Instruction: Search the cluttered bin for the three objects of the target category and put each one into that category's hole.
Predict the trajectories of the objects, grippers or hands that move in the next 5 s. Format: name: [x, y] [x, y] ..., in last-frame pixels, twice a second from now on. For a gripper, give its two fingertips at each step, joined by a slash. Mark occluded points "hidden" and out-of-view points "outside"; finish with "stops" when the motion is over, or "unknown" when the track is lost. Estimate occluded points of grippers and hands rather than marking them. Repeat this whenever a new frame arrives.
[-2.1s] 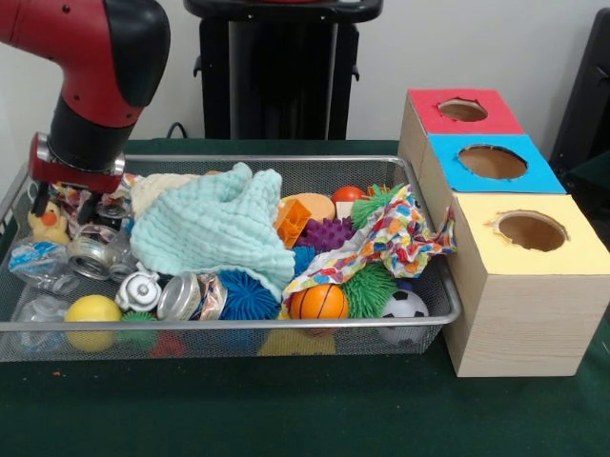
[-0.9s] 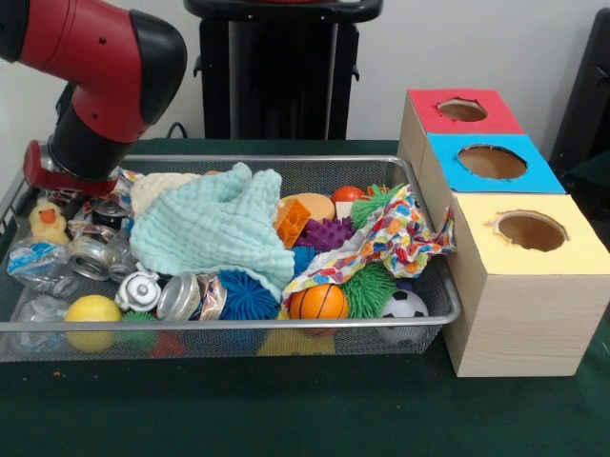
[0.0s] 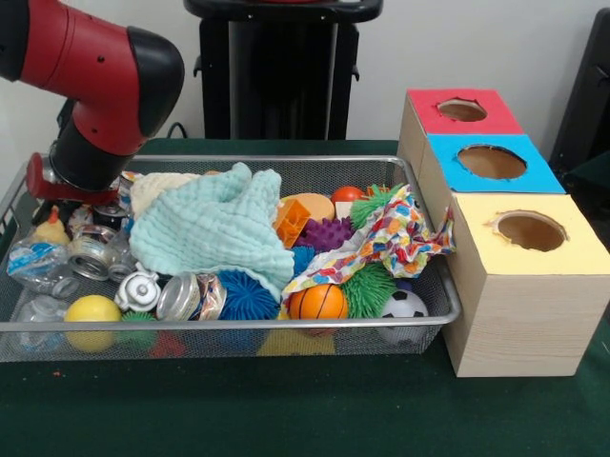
yellow plush duck: [51, 228] [47, 223] [40, 150] [74, 95] [157, 79] [234, 75] [274, 67] [302, 61] [349, 48] [371, 51] [402, 73]
gripper: [44, 228]/[40, 228] [41, 222]/[37, 222] [36, 156]/[31, 155] [73, 94]/[68, 93] [153, 80]/[148, 79] [232, 75]/[227, 75] [274, 66]/[269, 66] [301, 60]/[296, 61] [344, 47]/[340, 47] [367, 49]/[362, 50] [396, 70]/[391, 71]

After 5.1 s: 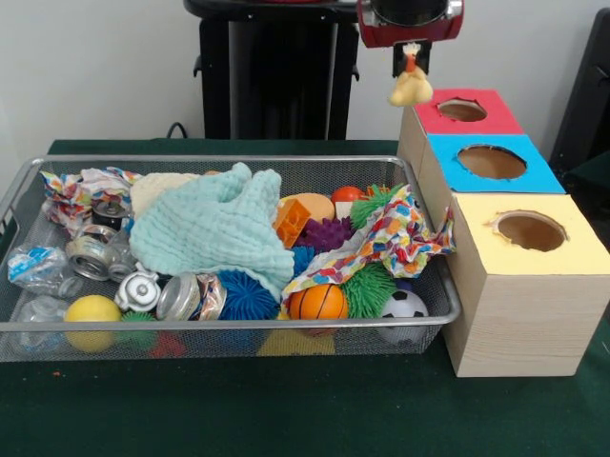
yellow plush duck: [411, 79] [437, 82] [460, 85] [459, 93] [448, 105] [448, 106] [450, 106] [458, 102] [470, 92] [470, 90] [460, 94]
gripper: [406, 78]/[402, 78] [436, 83]/[432, 83] [460, 81]/[456, 82] [456, 90]/[452, 91] [441, 104]/[437, 104] [442, 105]/[438, 106] [447, 104]/[443, 105] [454, 99]/[450, 100] [468, 88]/[464, 89] [467, 85]/[463, 85] [452, 91]/[448, 91]

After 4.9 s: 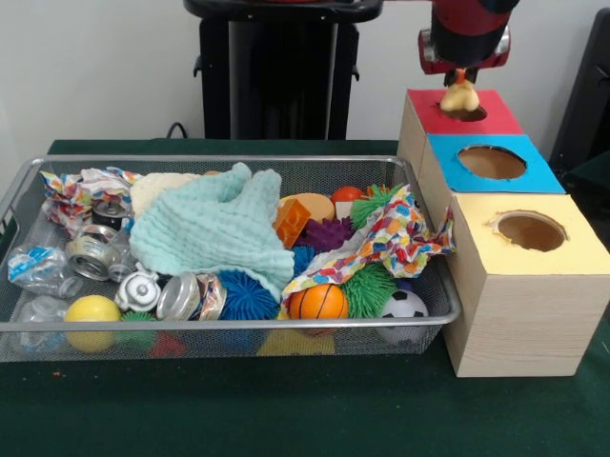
gripper: [457, 87]/[454, 88] [454, 93]/[450, 93] [461, 93]/[457, 94] [471, 94]/[467, 95] [476, 97]/[447, 100] [475, 97]/[447, 100] [462, 89]/[433, 91] [418, 80]/[388, 80] [383, 96]/[352, 93] [349, 132]/[317, 125] [307, 143]/[275, 135]

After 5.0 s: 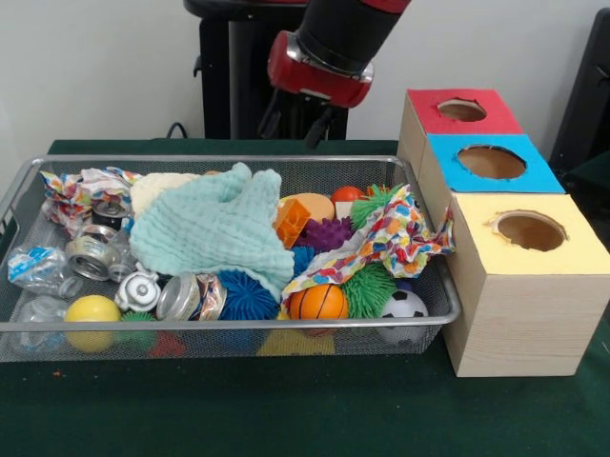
mint green cloth: [215, 228] [215, 228] [215, 228] [215, 228] [216, 227] [218, 225] [221, 225] [222, 223] [221, 220] [222, 219] [233, 221]
cream cloth: [173, 203] [173, 203] [173, 203] [173, 203] [175, 203] [178, 203] [183, 204] [188, 207] [198, 215] [205, 217] [218, 214]
crumpled polka-dot paper: [91, 198] [91, 198] [91, 198] [91, 198] [92, 198] [94, 198] [98, 197] [100, 197] [105, 199] [114, 202] [132, 198]
gripper: [304, 144]/[272, 136] [246, 161]/[213, 152] [213, 183]/[179, 173] [188, 197]/[153, 187] [152, 200]/[118, 191] [166, 200]/[133, 191] [176, 200]/[144, 191] [177, 210]/[146, 201] [173, 226]/[146, 219] [176, 236]/[176, 236] [197, 229]/[197, 229]

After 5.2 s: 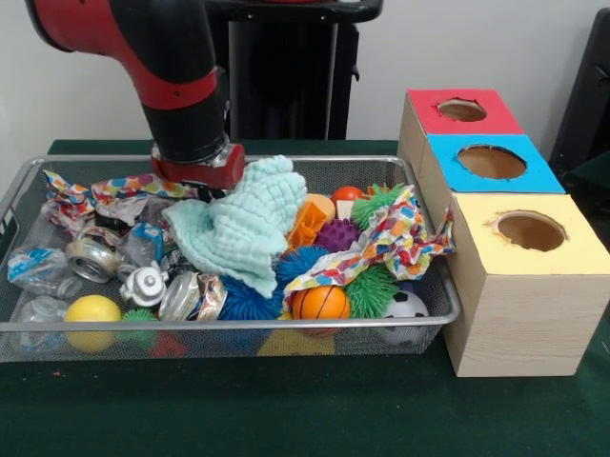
mint green cloth: [238, 222] [244, 223] [256, 227] [302, 234] [328, 228] [332, 229] [332, 229] [320, 228] [293, 218] [256, 222] [219, 221]
cream cloth: [224, 213] [232, 211] [246, 205] [310, 196] [362, 194] [371, 195] [372, 196] [350, 193] [296, 185] [248, 185] [209, 186]
crumpled polka-dot paper: [141, 196] [149, 193] [162, 187] [220, 188] [278, 182] [286, 181] [286, 182] [266, 183] [212, 182] [163, 187] [115, 193]
long polka-dot paper: [379, 244] [379, 244] [381, 245] [386, 247] [381, 261] [380, 265] [380, 266] [378, 265] [374, 260] stops
orange plastic block: [303, 228] [307, 228] [313, 228] hidden [259, 223] [260, 221] [260, 219] [248, 219] [200, 211] [159, 213] hidden
brown plush toy: hidden hidden hidden [368, 189] [421, 201] [430, 205] [429, 206] [417, 206] hidden hidden hidden
clear plastic bottle with blue label: [44, 270] [44, 270] [44, 270] [44, 270] [44, 270] [44, 270] [44, 270] [44, 270] [44, 270] [42, 272] [25, 269]
crushed silver can: [94, 255] [94, 255] [94, 255] [94, 255] [94, 255] [94, 255] [94, 255] [94, 255] [94, 255] [91, 256] [73, 263]
gripper: [215, 224]/[215, 224] [220, 218]/[220, 218] [236, 213]/[236, 213] [303, 209]/[303, 209] [369, 206]/[369, 206] [376, 210]/[376, 210] [376, 211]/[376, 211] [335, 208]/[335, 208] [256, 205]/[256, 205] [190, 216]/[190, 216] [143, 217]/[143, 217]

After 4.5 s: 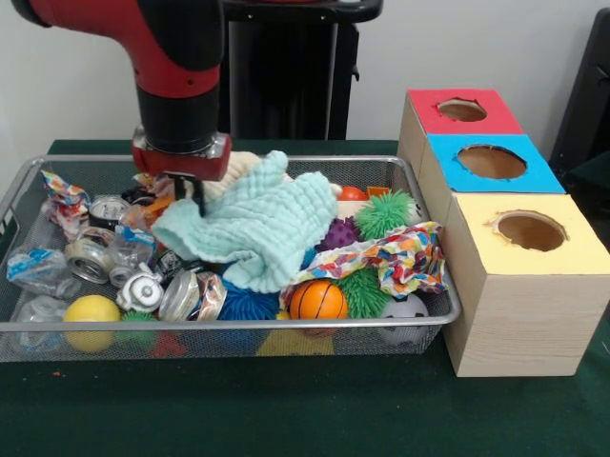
mint green cloth: [253, 223] [215, 221] [168, 224] [130, 220] [103, 217] [126, 214] [166, 206] [199, 199] [237, 189] [271, 181] [279, 177]
cream cloth: [243, 185] [205, 187] [162, 188] [114, 185] [78, 181] [100, 170] [160, 159] [202, 155] [237, 151] [267, 146] [280, 136]
crumpled polka-dot paper: [157, 188] [111, 193] [62, 189] [30, 172] [7, 156] [31, 146] [99, 140] [148, 135] [193, 128] [233, 120] [247, 111]
orange plastic block: [155, 213] hidden hidden hidden hidden hidden [108, 219] stops
brown plush toy: hidden hidden [167, 186] [133, 179] [111, 174] [150, 174] [214, 186] [253, 192] [278, 204] [298, 215] [299, 214]
clear plastic bottle with blue label: [42, 272] [23, 268] stops
crushed silver can: [91, 256] [71, 264] [56, 271] stops
gripper: [188, 216]/[188, 216] [140, 217]/[140, 217] [93, 208]/[93, 208] [40, 194]/[40, 194] [22, 190]/[22, 190] [70, 172]/[70, 172] [146, 157]/[146, 157] [205, 147]/[205, 147] [256, 134]/[256, 134] [287, 124]/[287, 124] [302, 113]/[302, 113]

